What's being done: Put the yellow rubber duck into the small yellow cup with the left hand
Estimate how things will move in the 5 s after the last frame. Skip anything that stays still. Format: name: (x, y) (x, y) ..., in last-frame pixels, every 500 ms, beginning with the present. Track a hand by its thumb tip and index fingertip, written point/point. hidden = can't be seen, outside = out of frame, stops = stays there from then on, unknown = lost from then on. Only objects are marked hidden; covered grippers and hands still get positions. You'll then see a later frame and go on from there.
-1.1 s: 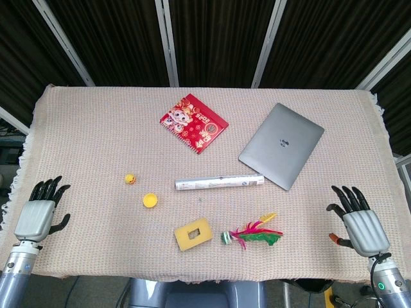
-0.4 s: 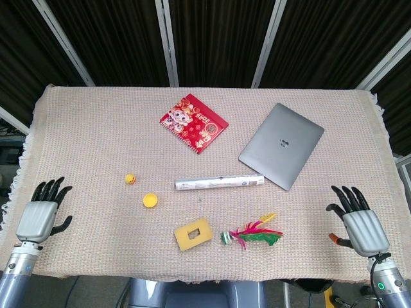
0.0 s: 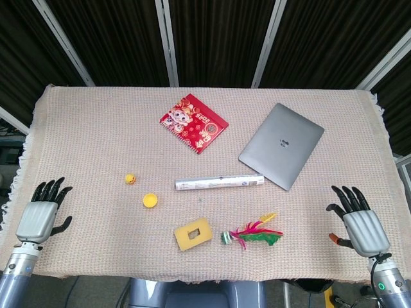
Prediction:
left robot hand: (71, 217)/(71, 187) (69, 216)/(71, 186) (76, 198)/(83, 171) (96, 189)/(101, 167) (106, 189)/(110, 173) (109, 187)/(113, 172) (118, 187)/(123, 172) (125, 187)/(130, 172) (130, 186)/(135, 171) (131, 186)/(136, 171) (134, 188)/(140, 174)

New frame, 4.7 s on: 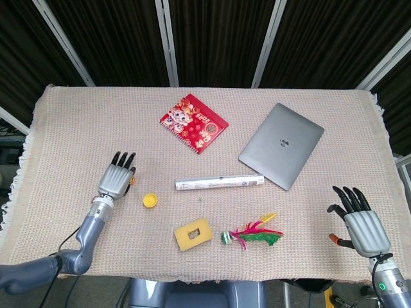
yellow rubber duck: (130, 180) (139, 185) (148, 191) (151, 190) (156, 194) (154, 200) (151, 204) stops
left robot hand: (129, 185)/(134, 171) (138, 190)/(144, 176) (147, 197)/(153, 182) (149, 196)/(155, 182) (154, 201)/(160, 186) (152, 206)/(158, 191) (149, 209)/(155, 195) (151, 210)/(157, 195) (152, 211)/(158, 196) (151, 218)/(159, 197) (139, 207)/(152, 177)

